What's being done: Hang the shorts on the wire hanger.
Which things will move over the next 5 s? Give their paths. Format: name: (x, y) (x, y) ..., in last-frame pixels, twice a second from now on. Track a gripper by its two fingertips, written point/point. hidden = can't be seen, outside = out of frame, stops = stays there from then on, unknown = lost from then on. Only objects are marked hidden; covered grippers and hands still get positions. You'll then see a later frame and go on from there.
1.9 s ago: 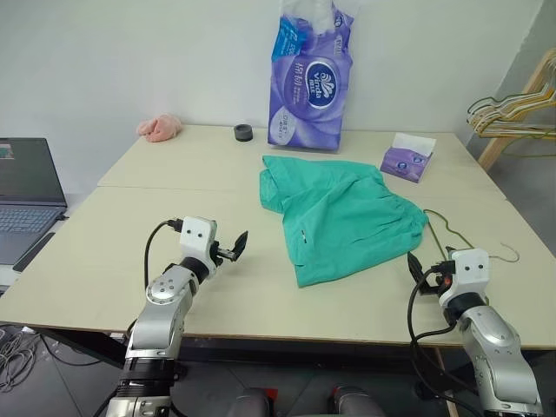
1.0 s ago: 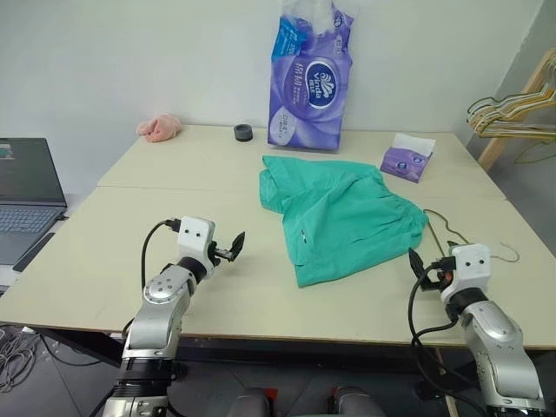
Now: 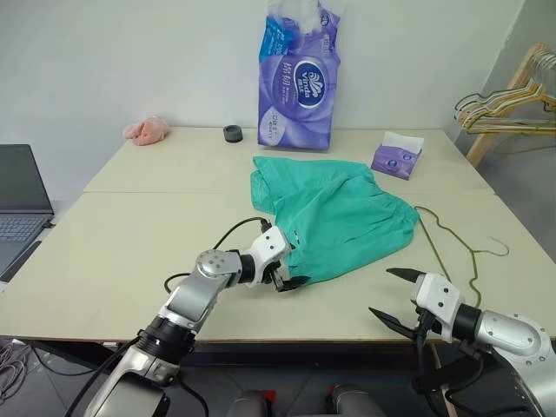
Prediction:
green shorts: (328, 215) (328, 215) (321, 208) (312, 207) (306, 207) (298, 213) (292, 254) (291, 278) (295, 286) stops
green wire hanger: (459, 250) (457, 249) (451, 248) (447, 246) (443, 243) stops
left gripper: (311, 278)/(294, 248) (310, 284)/(304, 266) (284, 250)/(278, 242) (267, 248)/(261, 241) (260, 249)/(254, 242) (240, 263)/(234, 257) (210, 330)/(206, 321) (200, 373)/(200, 358) (201, 393)/(210, 366) (219, 343)/(223, 317) (263, 322)/(262, 299)
right gripper: (368, 308)/(386, 269) (363, 309)/(378, 269) (397, 267)/(415, 232) (391, 252)/(398, 220) (380, 241)/(381, 217) (371, 232)/(370, 225) (379, 290)/(377, 286) (388, 325)/(385, 317) (396, 332)/(388, 316) (409, 329)/(389, 318) (395, 273)/(395, 255)

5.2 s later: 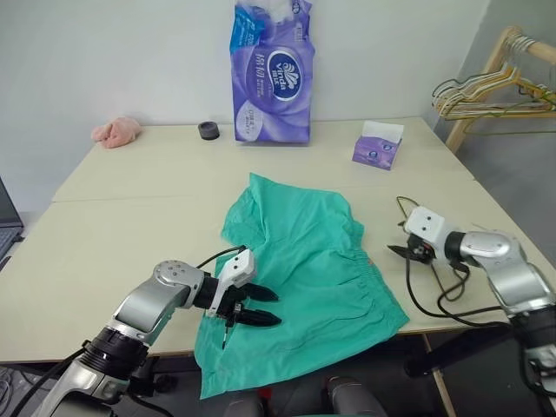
green wire hanger: (440, 239) (439, 238) (435, 238) (432, 239) (434, 239) (438, 238) (436, 235) (432, 232) (423, 234) (408, 230) (374, 204)
left gripper: (282, 321)/(279, 298) (281, 324)/(277, 301) (277, 328)/(274, 305) (276, 330)/(273, 306) (277, 313)/(274, 290) (278, 284)/(275, 261) (285, 271)/(283, 247) (293, 285)/(296, 257) (302, 269)/(303, 241) (304, 249)/(300, 222) (281, 224)/(273, 201)
right gripper: (387, 246)/(398, 224) (361, 244)/(367, 223) (353, 214)/(359, 201) (375, 237)/(381, 220) (394, 254)/(406, 235) (411, 248)/(432, 238) (430, 256)/(456, 251) (434, 278)/(457, 277) (441, 277)/(454, 274) (444, 267)/(448, 261) (420, 221)/(424, 216)

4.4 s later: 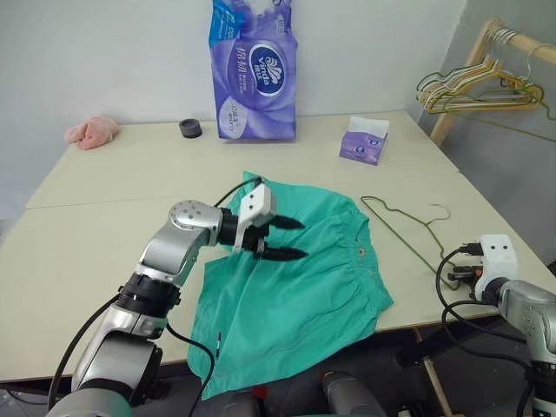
green wire hanger: (415, 235) (381, 209) (347, 183) (319, 180) (295, 194) (294, 197) (292, 205) (289, 215) (308, 242) (310, 242) (313, 242)
left gripper: (308, 255)/(306, 227) (286, 229)/(279, 205) (263, 204)/(251, 183) (261, 228)/(250, 208) (265, 230)/(255, 209) (265, 245)/(262, 236) (259, 247)/(257, 241) (253, 253)/(250, 247) (261, 263)/(259, 256) (262, 262)/(261, 255) (265, 259)/(264, 252)
right gripper: (448, 276)/(453, 270) (425, 230)/(429, 225) (402, 184)/(404, 179) (381, 171)/(383, 167) (361, 180)/(363, 175) (361, 181)/(362, 175) (367, 198)/(375, 178) (375, 220)/(393, 181) (356, 274)/(360, 236) (351, 280)/(354, 248) (352, 270)/(354, 259)

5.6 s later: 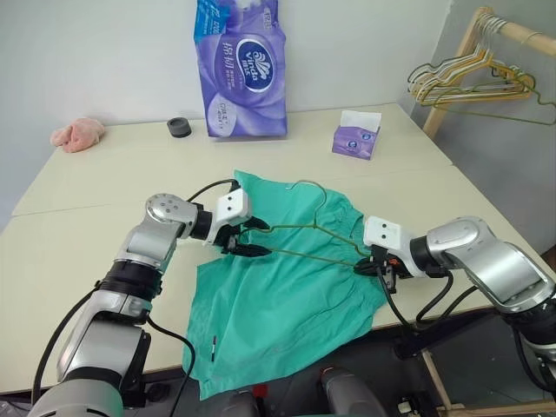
green wire hanger: (313, 240) (394, 237) (431, 253) (422, 259) (425, 265) (423, 262) (411, 258) (398, 261) (381, 245) (383, 213) (351, 205)
left gripper: (272, 251)/(270, 228) (235, 215)/(225, 195) (262, 242)/(258, 221) (266, 242)/(261, 222) (267, 242)/(261, 222) (267, 242)/(261, 222) (268, 242)/(262, 222) (268, 241)/(262, 221) (268, 240)/(262, 220) (265, 227)/(257, 207) (250, 178)/(235, 151)
right gripper: (353, 270)/(355, 264) (421, 285)/(425, 280) (438, 308)/(441, 305) (425, 316)/(428, 312) (428, 324)/(431, 320) (422, 318)/(425, 314) (409, 313)/(413, 310) (398, 317)/(401, 313) (381, 297)/(384, 294) (382, 263)/(385, 259) (372, 247)/(374, 243)

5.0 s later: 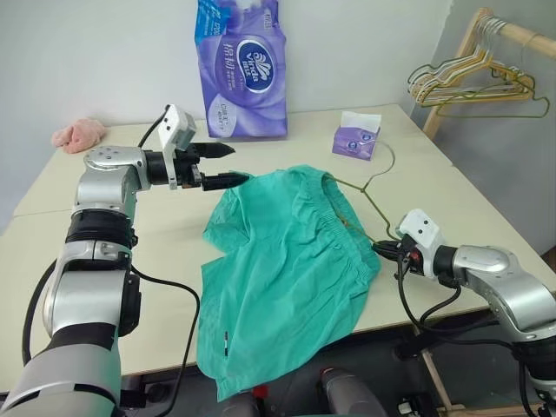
green shorts: (284, 275) (281, 279) (278, 283) (276, 286) (275, 287) (275, 287) (275, 286) (274, 286) (274, 286) (289, 286) (304, 286)
green wire hanger: (351, 205) (335, 211) (320, 217) (311, 218) (312, 223) (313, 224) (312, 212) (312, 212) (311, 211) (309, 217) (307, 222)
left gripper: (250, 178)/(235, 151) (260, 205)/(254, 184) (269, 221)/(266, 211) (274, 230)/(273, 227) (274, 232)/(272, 228) (274, 231)/(272, 228) (274, 225)/(272, 222) (273, 226)/(272, 222) (273, 225)/(271, 222) (271, 229)/(269, 226) (269, 233)/(267, 230)
right gripper: (372, 247)/(374, 243) (366, 245)/(368, 241) (358, 243)/(361, 240) (354, 247)/(359, 240) (358, 265)/(372, 247) (366, 279)/(387, 253) (375, 283)/(401, 261) (343, 288)/(370, 274) (344, 276)/(362, 272) (365, 268)/(378, 264) (385, 260)/(394, 255)

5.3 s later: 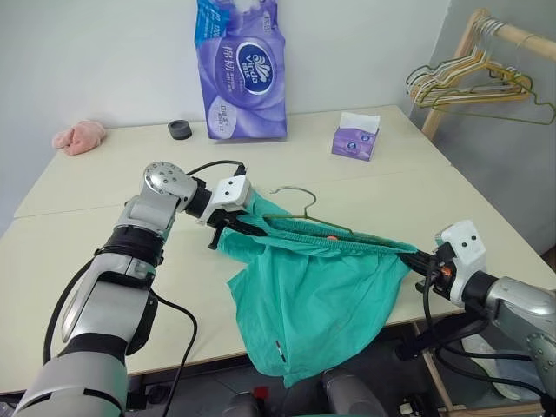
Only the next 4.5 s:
green shorts: (313, 286) (318, 281) (324, 277) (330, 272) (333, 276) (335, 279) stops
green wire hanger: (306, 226) (308, 229) (312, 231) (315, 232) (323, 241) (331, 249) stops
left gripper: (268, 235)/(266, 232) (269, 239)/(267, 235) (273, 241)/(271, 238) (276, 244)/(275, 241) (284, 252)/(282, 248) (291, 258)/(289, 255) (295, 260)/(294, 257) (291, 259)/(289, 256) stops
right gripper: (398, 255)/(403, 250) (384, 255)/(390, 241) (369, 255)/(376, 228) (354, 255)/(362, 215) (370, 269)/(380, 232) (391, 281)/(401, 244) (395, 292)/(407, 257) (401, 288)/(413, 253) (398, 285)/(411, 253) (391, 281)/(402, 256)

